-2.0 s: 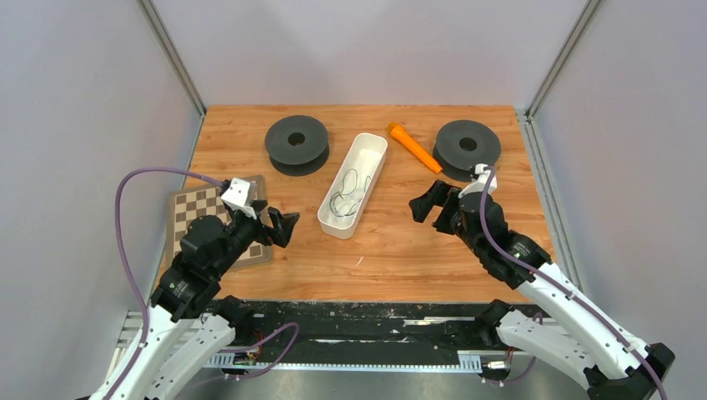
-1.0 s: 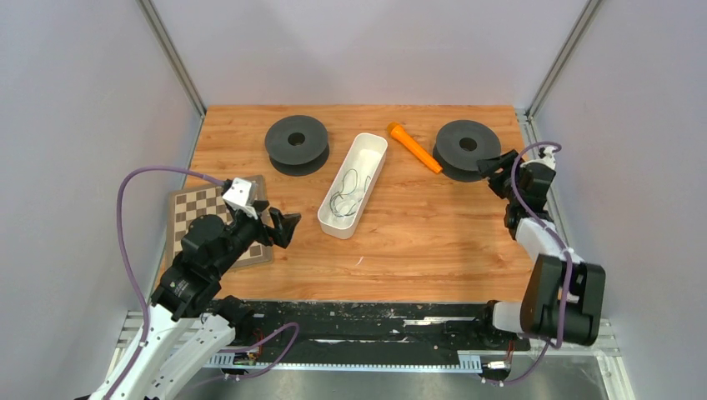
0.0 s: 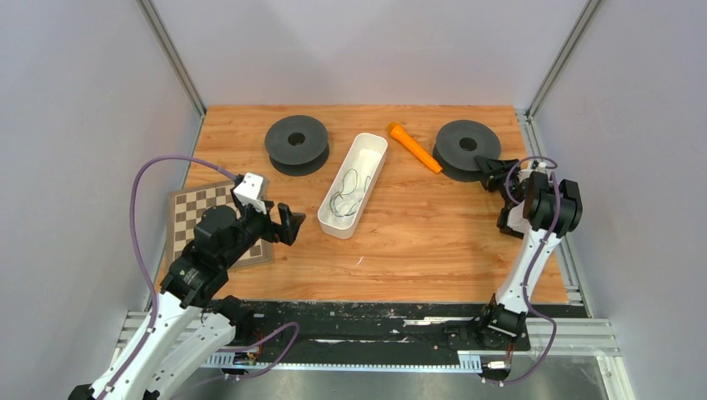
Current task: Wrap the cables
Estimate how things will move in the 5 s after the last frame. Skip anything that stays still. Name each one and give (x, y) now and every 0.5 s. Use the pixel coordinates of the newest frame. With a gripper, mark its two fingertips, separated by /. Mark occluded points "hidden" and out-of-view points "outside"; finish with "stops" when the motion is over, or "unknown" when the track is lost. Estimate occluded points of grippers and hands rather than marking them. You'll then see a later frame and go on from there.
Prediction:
dark grey spool: (466, 149) (484, 143) (508, 124) (472, 163) (435, 202) (412, 227) stops
robot's left gripper: (275, 203)/(304, 214) (276, 204)/(305, 215) (275, 203)/(304, 215) (272, 203)/(301, 213) (277, 207)/(305, 213) (282, 210)/(309, 216) (306, 202)/(325, 209) (331, 194)/(347, 196) (347, 194)/(360, 192) (356, 196)/(360, 195) (359, 173)/(359, 173)
robot's right gripper: (480, 155)/(479, 162) (500, 146)/(500, 146) (512, 125)/(512, 126) (443, 189)/(444, 189) (408, 215)/(409, 215) (402, 207)/(404, 207) (402, 203)/(405, 203) (399, 201)/(405, 200) (407, 202)/(414, 200) (411, 206)/(419, 204) (403, 212)/(414, 208)

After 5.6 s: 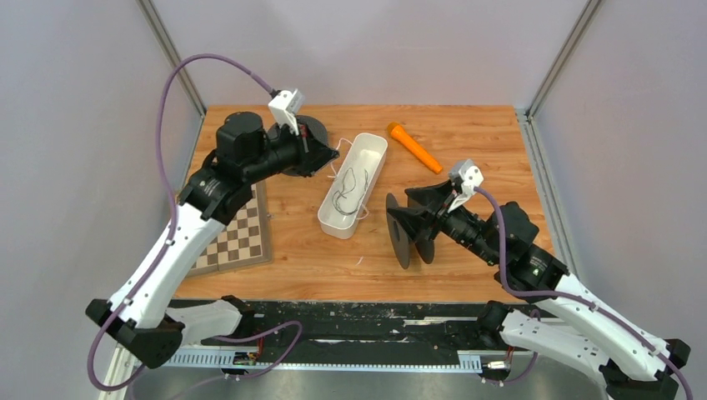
dark grey spool: (410, 230) (413, 236) (414, 241) (416, 246) (418, 249) (418, 250) (418, 252) (418, 254) (419, 256) stops
thin white cable: (347, 183) (339, 179) (333, 177) (323, 156) (307, 133) (343, 161) (380, 191) (386, 190) (388, 189) (387, 196) (406, 197)
robot's left gripper: (339, 153)/(339, 153) (318, 148)/(318, 148) (321, 163)/(321, 163) (315, 144)/(315, 144) (282, 121)/(282, 121) (319, 136)/(319, 136) (370, 174)/(370, 174) (387, 171)/(387, 171) (390, 167)/(390, 167) (391, 174)/(391, 174) (381, 167)/(390, 173)
robot's right gripper: (388, 208)/(403, 192) (344, 228)/(357, 200) (345, 220)/(357, 188) (315, 242)/(324, 211) (346, 181)/(347, 180) (446, 106)/(448, 105) (434, 181)/(453, 175) (416, 177)/(438, 166) (411, 162)/(428, 168) (394, 155)/(401, 170) (423, 143)/(423, 144)

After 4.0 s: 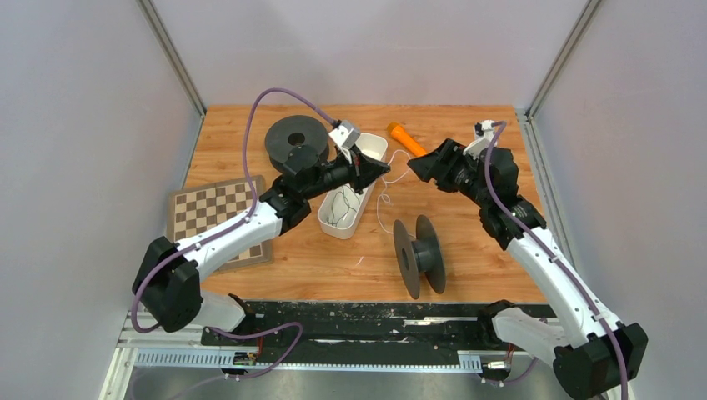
dark grey spool: (419, 256) (419, 259) (420, 260) (420, 260) (420, 260) (420, 260) (400, 263) (367, 255) stops
thin white cable: (388, 189) (387, 197) (408, 197) (438, 194) (450, 195) (447, 200) (444, 204) (435, 220) (431, 231) (429, 236) (420, 252)
robot's left gripper: (390, 167)/(390, 167) (391, 174)/(391, 174) (381, 166)/(390, 172) (376, 219)/(397, 221) (390, 233)/(414, 233) (398, 244)/(416, 246) (394, 239)/(394, 239) (359, 231)/(359, 231) (356, 226)/(360, 229) (351, 213)/(364, 222) (364, 192)/(371, 214)
robot's right gripper: (410, 162)/(426, 168) (393, 155)/(400, 169) (426, 142)/(427, 143) (462, 145)/(463, 145) (463, 165)/(464, 165) (460, 172)/(461, 172) (453, 181)/(454, 181) (432, 204)/(433, 204) (422, 217)/(422, 216) (415, 224)/(415, 223) (396, 250)/(395, 249)

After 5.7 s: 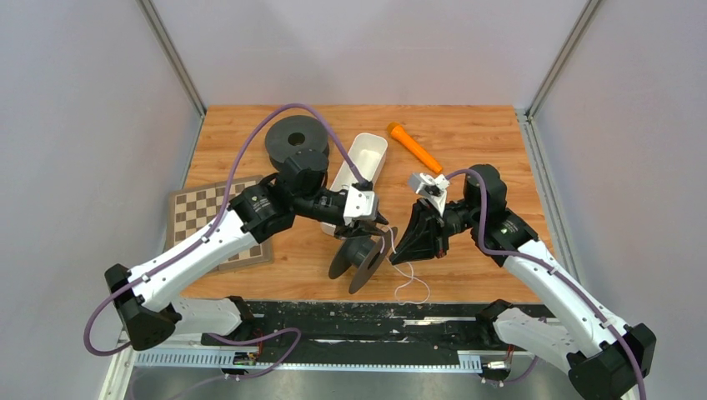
thin white cable: (407, 276) (403, 265) (401, 257) (400, 256) (398, 261) (395, 270) stops
robot's left gripper: (387, 226)/(386, 235) (379, 224)/(379, 224) (383, 207)/(383, 207) (381, 204)/(381, 204) (352, 203)/(364, 218) (338, 224)/(357, 243) (340, 226)/(356, 238) (343, 232)/(354, 241) (349, 233)/(359, 242) (353, 232)/(357, 235) (354, 232)/(356, 234)
robot's right gripper: (391, 260)/(390, 259) (390, 237)/(391, 225) (394, 213)/(402, 199) (394, 207)/(395, 206) (384, 217)/(384, 216) (370, 227)/(370, 226) (368, 230)/(368, 229) (370, 230)/(370, 230) (370, 231)/(370, 230) (370, 231)/(371, 230) (377, 230)/(377, 229)

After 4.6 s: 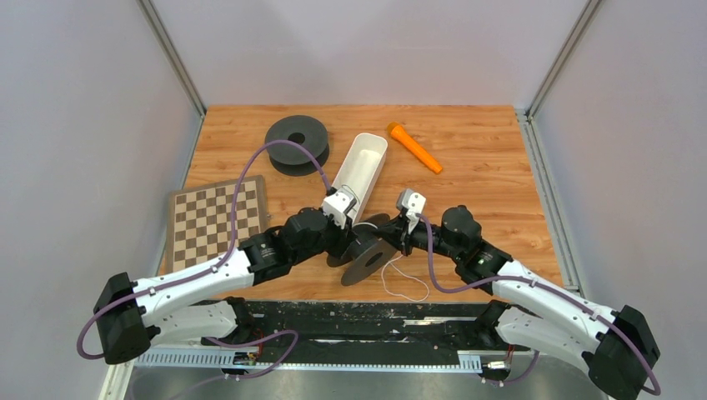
dark grey spool: (363, 250) (363, 250) (363, 250) (363, 253) (363, 255) (363, 256) (364, 256) (358, 254) (345, 248) (335, 223) (331, 219)
thin white cable: (398, 270) (399, 270) (398, 270) (394, 270) (394, 270) (393, 271) (394, 270) (393, 269) (386, 262) (368, 218) (355, 214)
robot's left gripper: (353, 232)/(356, 234) (354, 233)/(356, 234) (351, 235)/(354, 237) (345, 241)/(352, 247) (347, 242)/(352, 247) (348, 239)/(356, 246) (353, 239)/(357, 242) (355, 241)/(355, 241) (335, 234)/(335, 234) (318, 213)/(318, 213) (312, 209)/(312, 209)
robot's right gripper: (372, 231)/(372, 230) (378, 229)/(378, 228) (380, 228)/(380, 227) (382, 231)/(382, 230) (381, 232)/(381, 231) (380, 233)/(381, 233) (381, 233)/(381, 232) (381, 228)/(383, 225) (383, 237)/(397, 216) (375, 263)/(386, 242) (367, 258)/(375, 240)

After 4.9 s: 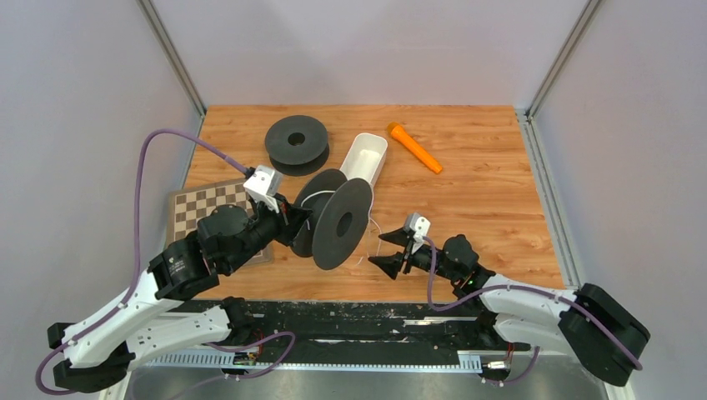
dark grey spool: (330, 219) (335, 218) (328, 205) (321, 189) (316, 175) (310, 185) (308, 189) (317, 201) (319, 215) (323, 233) (323, 243)
thin white cable: (356, 214) (354, 212) (347, 211) (337, 208) (327, 206) (314, 223) (313, 230) (317, 242) (336, 229) (335, 237) (354, 248)
robot's left gripper: (312, 209)/(312, 209) (315, 208)/(315, 208) (305, 194)/(305, 194) (300, 175)/(300, 175) (297, 172)/(297, 172) (290, 182)/(290, 182) (287, 186)/(287, 186) (298, 192)/(298, 192) (311, 201)/(311, 201) (312, 221)/(312, 221) (310, 231)/(310, 231)
robot's right gripper: (368, 257)/(378, 238) (352, 263)/(359, 244) (364, 258)/(364, 257) (342, 274)/(342, 273) (328, 283)/(329, 282) (311, 303)/(312, 302) (311, 315)/(311, 314) (307, 290)/(308, 289) (314, 240)/(314, 239) (326, 228)/(326, 227) (352, 231)/(352, 230)

